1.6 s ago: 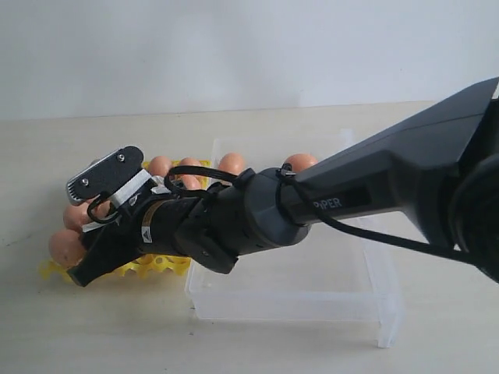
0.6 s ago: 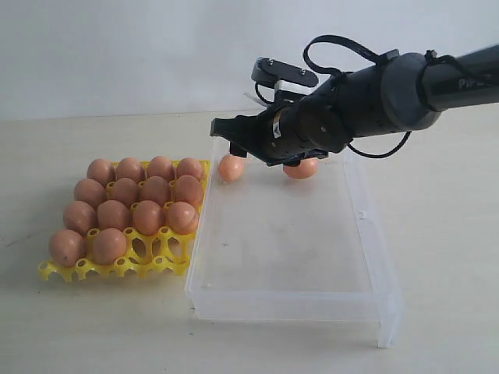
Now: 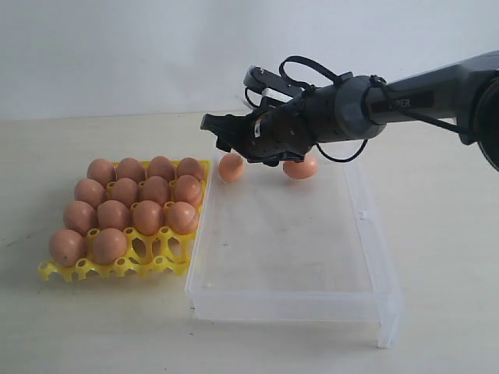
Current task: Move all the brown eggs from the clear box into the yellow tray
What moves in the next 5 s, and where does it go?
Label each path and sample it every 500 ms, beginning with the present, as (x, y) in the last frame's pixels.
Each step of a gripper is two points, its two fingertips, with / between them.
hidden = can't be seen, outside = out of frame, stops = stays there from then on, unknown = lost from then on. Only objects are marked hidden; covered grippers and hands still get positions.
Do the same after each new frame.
brown egg: (231, 168) (231, 160) (232, 152) (232, 145) (242, 132) (206, 154) (143, 192) (127, 219) hidden (143, 244) (143, 244)
robot's right gripper: (221, 141)/(252, 152) (222, 157)/(252, 167) (230, 162)/(257, 167) (214, 139)/(245, 135) (227, 137)/(260, 128) (216, 142)/(249, 132) (130, 203)/(162, 182) (115, 229)/(146, 206) (116, 234)/(151, 210) (184, 194)/(221, 171) (262, 162)/(297, 143)

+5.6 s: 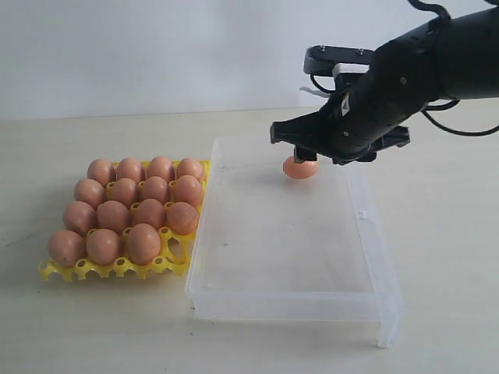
brown egg: (300, 166) hidden hidden hidden hidden hidden (211, 189) (180, 209) (170, 220) (165, 222) hidden
robot's right gripper: (294, 156)/(332, 158) (290, 182)/(297, 148) (286, 184)/(290, 152) (292, 177)/(296, 147) (295, 181)/(300, 154) (249, 179)/(270, 155) (186, 198)/(216, 174) (159, 221)/(189, 197) (153, 232)/(183, 211) (149, 234)/(179, 213) (148, 232)/(181, 207)

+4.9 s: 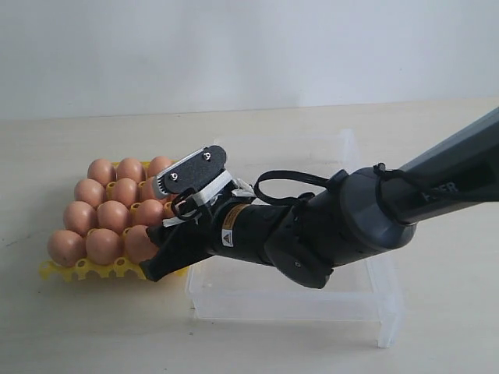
robot's right gripper: (150, 236)/(182, 212) (156, 170)/(191, 147) (300, 136)/(301, 135) (417, 132)/(417, 131) (459, 237)/(459, 237) outside outside outside stops

